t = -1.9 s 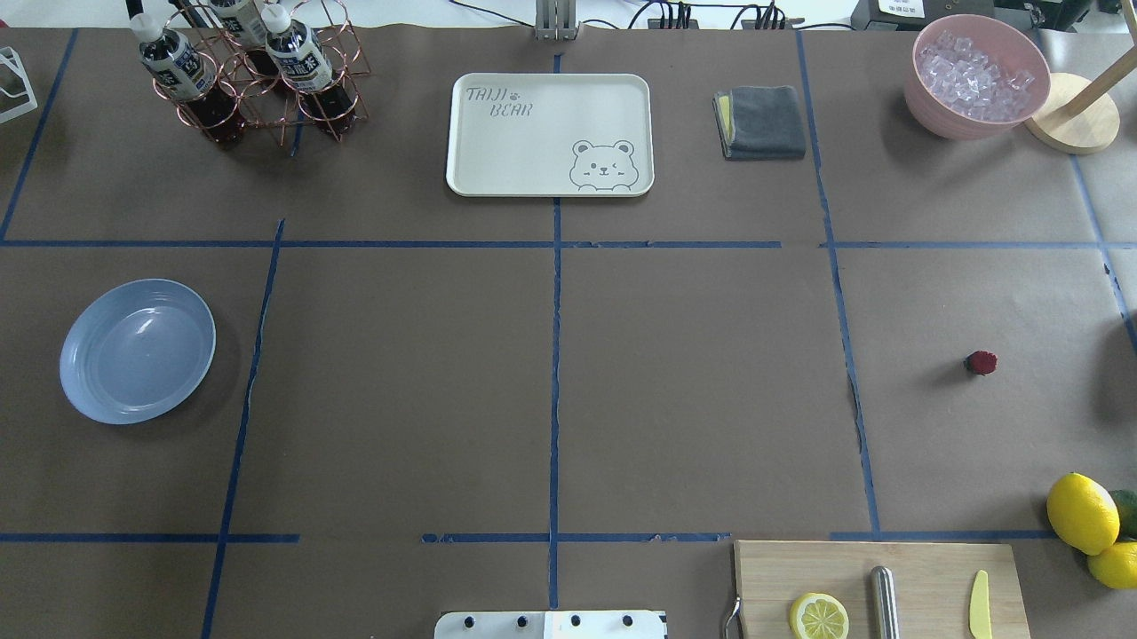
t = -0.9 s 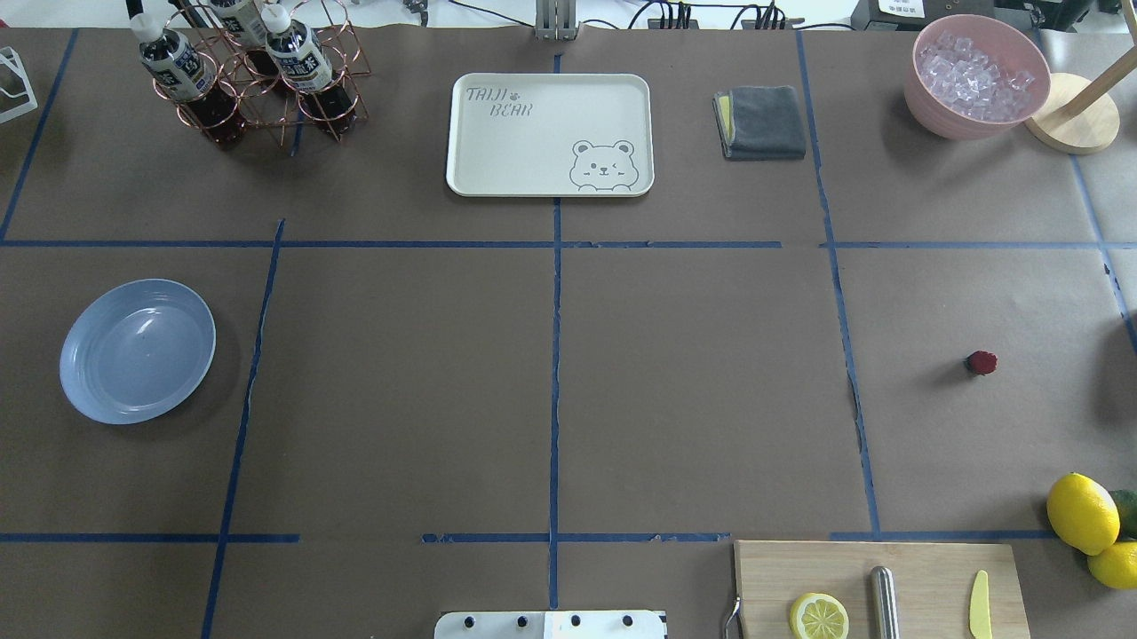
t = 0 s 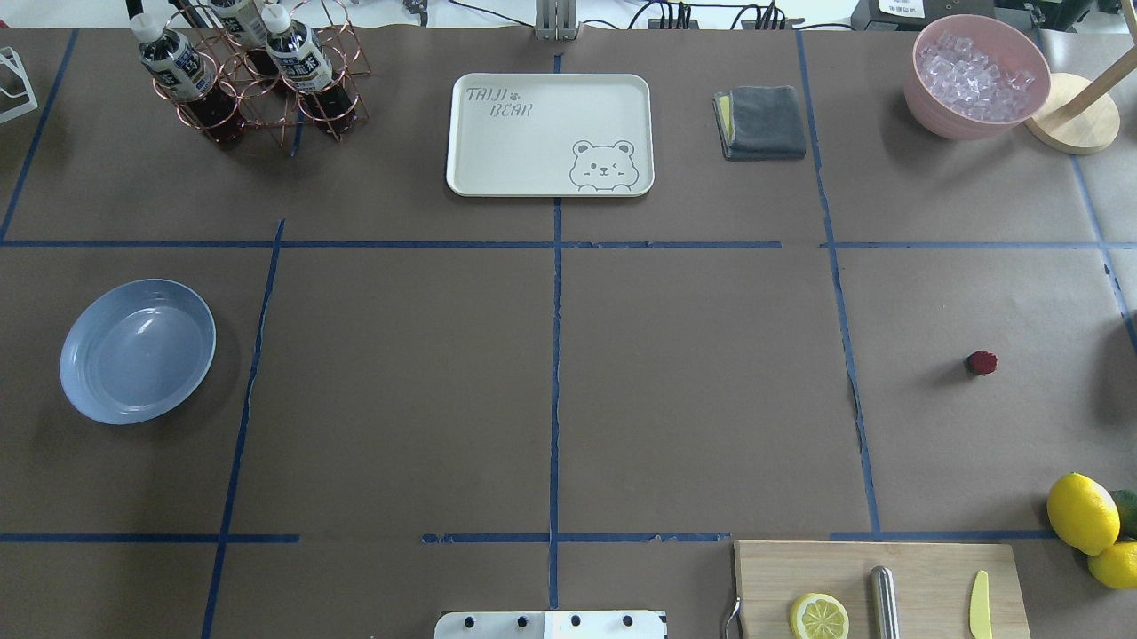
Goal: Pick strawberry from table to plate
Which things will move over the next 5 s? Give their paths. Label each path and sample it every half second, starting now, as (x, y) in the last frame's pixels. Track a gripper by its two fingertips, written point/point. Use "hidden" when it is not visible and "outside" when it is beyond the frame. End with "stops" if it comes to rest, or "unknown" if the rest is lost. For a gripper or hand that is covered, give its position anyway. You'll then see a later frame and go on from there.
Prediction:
blue plate: (137, 351) (137, 351) (137, 351) (137, 351) (137, 351) (137, 351) (157, 339) (245, 306) (467, 325) (499, 339) (531, 353)
robot's left gripper: outside outside/(9, 358) (7, 339)/(51, 357) (21, 330)/(69, 341) (39, 329)/(87, 339) (64, 339)/(103, 348) (90, 337)/(98, 338) (171, 300)/(174, 299) (388, 330)/(390, 329) (503, 368)/(506, 367) (493, 368)/(496, 368)

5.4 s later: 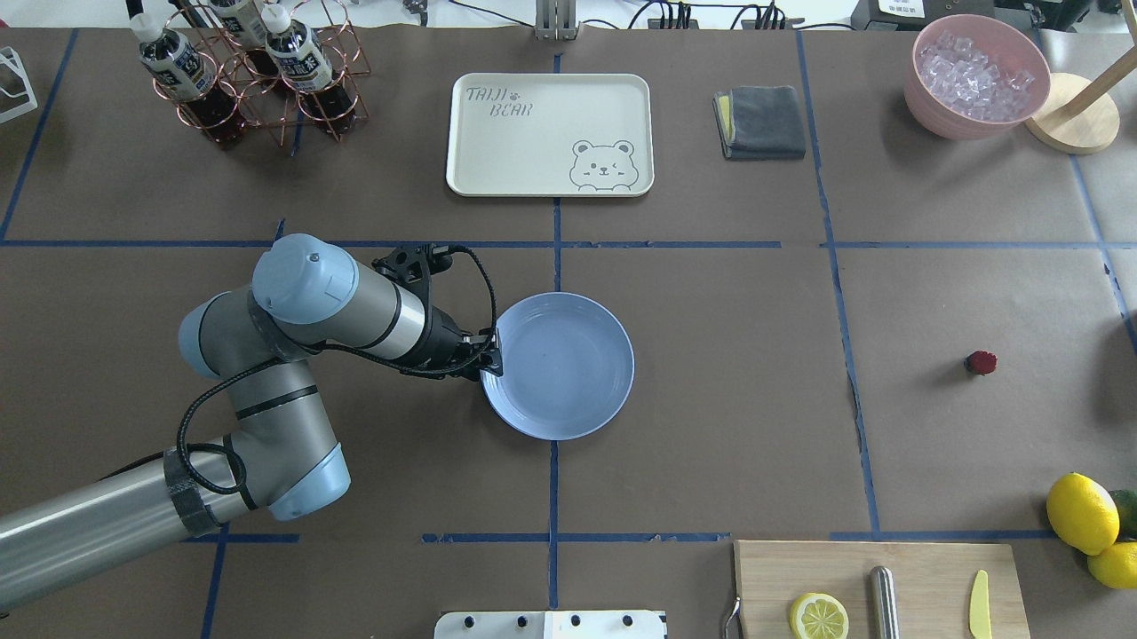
robot's left gripper: (485, 372)/(495, 370) (471, 359)/(516, 348) (468, 353)/(515, 341) (466, 354)/(513, 342) (466, 354)/(513, 342) (465, 354)/(513, 342) (463, 350)/(511, 338) (395, 303)/(442, 289) (249, 260)/(296, 258) (134, 256)/(185, 262) (128, 257)/(180, 263)
robot's right gripper: outside (1096, 347)/outside (1003, 372)/(1066, 372) (957, 361)/(1020, 365) (942, 363)/(1000, 366) (957, 370)/(991, 371) (956, 367)/(976, 368) (827, 345)/(846, 348) (641, 355)/(663, 358) (552, 377)/(574, 380) (539, 379)/(560, 383)

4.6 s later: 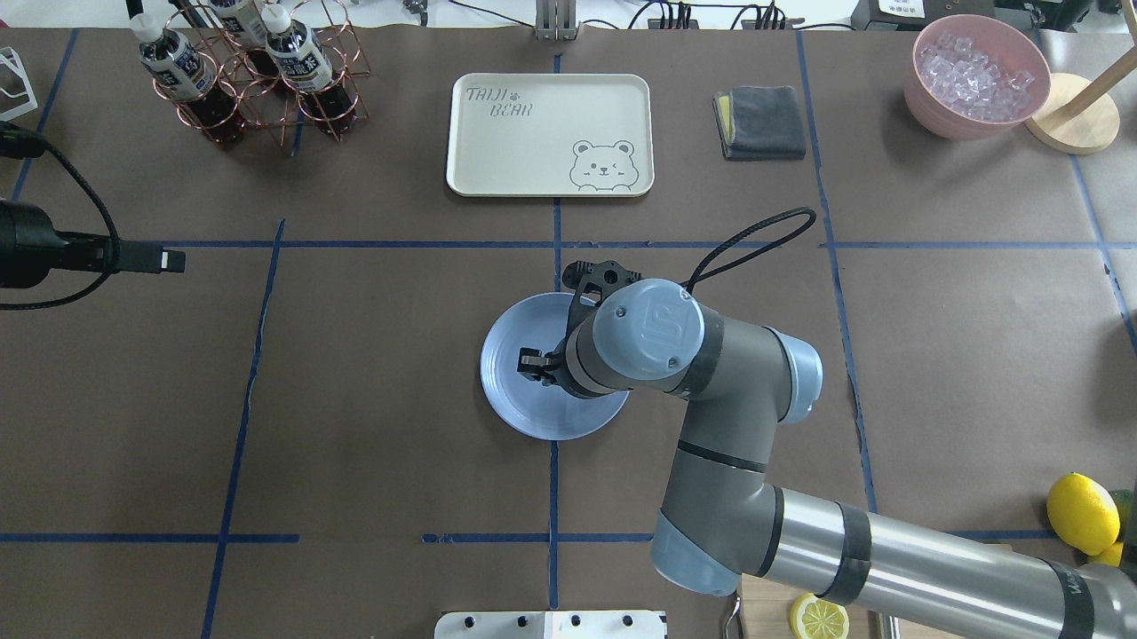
robot's left gripper: (132, 256)/(183, 262) (128, 257)/(180, 263) (127, 257)/(179, 263) (128, 257)/(181, 263) (116, 264)/(170, 273) outside/(56, 281) outside outside outside outside outside
robot's right gripper: (547, 377)/(569, 381) (540, 379)/(562, 383) (547, 380)/(568, 383) (545, 378)/(580, 383) (570, 361)/(640, 374) (755, 323)/(828, 333) (990, 287)/(1057, 279) outside outside stops

